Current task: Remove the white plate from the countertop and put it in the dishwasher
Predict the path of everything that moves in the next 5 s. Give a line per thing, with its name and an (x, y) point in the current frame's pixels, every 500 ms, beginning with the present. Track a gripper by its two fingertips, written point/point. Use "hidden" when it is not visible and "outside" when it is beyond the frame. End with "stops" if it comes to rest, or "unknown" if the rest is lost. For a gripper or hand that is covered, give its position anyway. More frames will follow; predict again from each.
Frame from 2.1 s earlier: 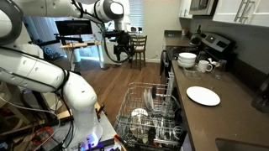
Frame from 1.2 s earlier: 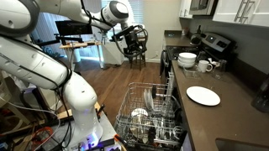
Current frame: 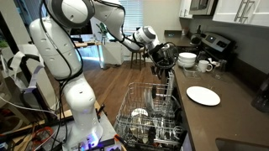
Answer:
gripper: (174, 74)/(161, 79) (176, 73)/(163, 79) (185, 69)/(174, 78) (189, 79)/(178, 84) (192, 80)/(180, 85) (192, 78)/(182, 84) (193, 78)/(183, 83) (196, 80)/(186, 86) (197, 82)/(187, 87) stops

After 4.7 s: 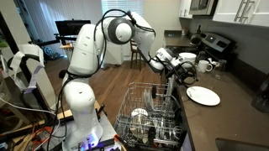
white plate: (203, 96) (203, 96) (204, 96) (205, 96) (208, 97) (207, 94) (207, 90) (205, 80) (198, 73) (193, 69) (185, 71)
gripper: (198, 81)/(188, 87) (198, 82)/(188, 88) (198, 84)/(189, 90) (199, 87)/(191, 92) (196, 91)/(193, 93) (197, 90)/(196, 90) (194, 85)/(193, 85) (191, 75)/(191, 75) (184, 68)/(183, 69) (181, 65)/(181, 66) (173, 67)/(173, 67)

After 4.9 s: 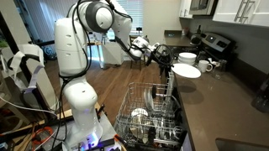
white plate: (186, 71) (177, 69) (174, 69) (167, 69) (158, 69) (154, 70) (146, 75) (140, 82) (139, 83) stops
gripper: (174, 67)/(174, 67) (166, 66)/(165, 66) (164, 66)/(164, 66) (156, 66)/(156, 66) (147, 64)/(147, 64) (145, 65)/(145, 66) (139, 69)/(139, 69) (135, 75)/(135, 75) (136, 75)/(135, 75) (135, 76)/(134, 76) (134, 76)/(133, 76)

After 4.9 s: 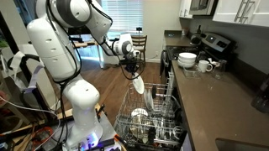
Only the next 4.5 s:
white plate: (138, 83) (138, 85) (138, 88) (140, 91) (142, 93) (142, 95) (143, 97) (143, 99) stops
gripper: (134, 76)/(133, 76) (135, 78)/(134, 78) (136, 80)/(135, 80) (138, 83)/(137, 83) (139, 85)/(139, 85) (140, 86)/(139, 86) (140, 89)/(139, 89) (140, 90)/(140, 90) (141, 91)/(140, 91) (143, 91)/(139, 91)

